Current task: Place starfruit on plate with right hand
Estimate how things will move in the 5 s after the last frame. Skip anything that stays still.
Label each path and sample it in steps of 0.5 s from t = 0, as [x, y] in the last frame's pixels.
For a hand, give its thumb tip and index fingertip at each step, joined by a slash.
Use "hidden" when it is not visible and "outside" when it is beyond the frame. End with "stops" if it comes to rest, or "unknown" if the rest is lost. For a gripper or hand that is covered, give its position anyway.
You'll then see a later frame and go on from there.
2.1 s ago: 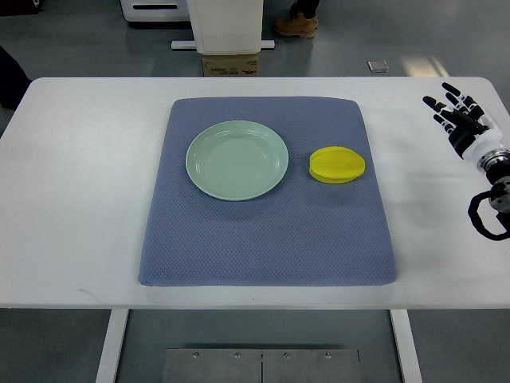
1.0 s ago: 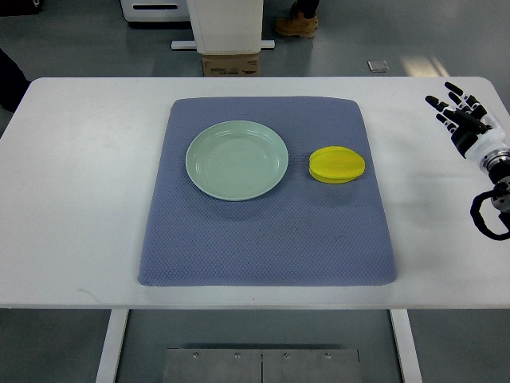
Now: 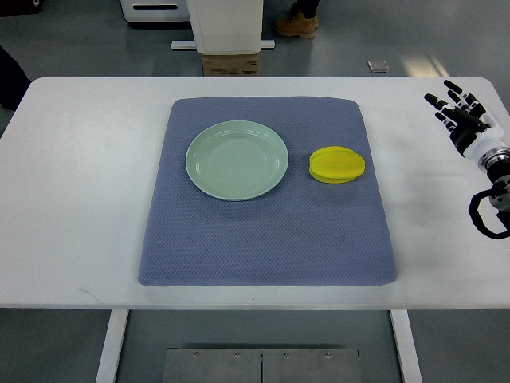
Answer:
right robot hand: [426, 96]/[445, 81] [430, 88]/[451, 73] [436, 70]/[458, 54] [418, 89]/[438, 64] [395, 117]/[410, 81] [378, 138]/[390, 95] [372, 149]/[381, 103] [373, 155]/[381, 110] [372, 161]/[379, 114] [363, 169]/[366, 122] [362, 180]/[361, 134]

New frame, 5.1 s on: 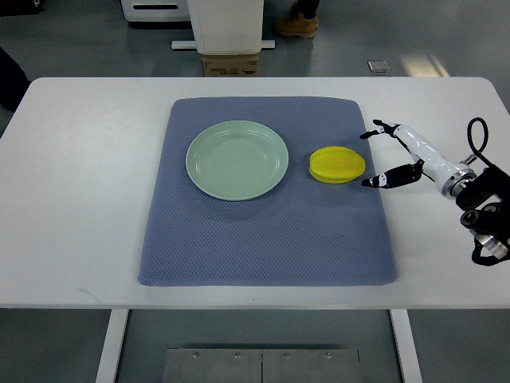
yellow starfruit: [337, 164] [337, 164] [337, 165] [338, 166] [340, 157] [342, 143] [341, 119] [337, 89] [267, 107] [238, 121] [243, 136]
right robot hand: [362, 183]/[360, 136] [345, 182]/[342, 137] [340, 186]/[334, 143] [335, 189]/[326, 150] [335, 178]/[326, 143] [338, 159]/[331, 127] [336, 133]/[331, 102] [333, 104]/[328, 69] [265, 123]/[258, 87] [236, 135]/[229, 101] [240, 149]/[235, 117]

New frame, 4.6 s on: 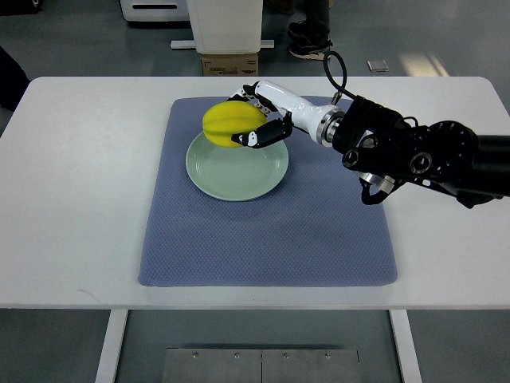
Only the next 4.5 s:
yellow starfruit: [234, 124] [246, 139] [255, 149] [255, 151] [255, 156] stops
right robot hand: [232, 138]/[226, 104] [242, 152]/[238, 122] [251, 161]/[247, 132] [251, 163]/[247, 133] [247, 174]/[238, 132] [237, 105]/[236, 53] [276, 116]/[286, 74] [324, 87]/[343, 64] [377, 74]/[396, 65] [381, 96]/[398, 89]

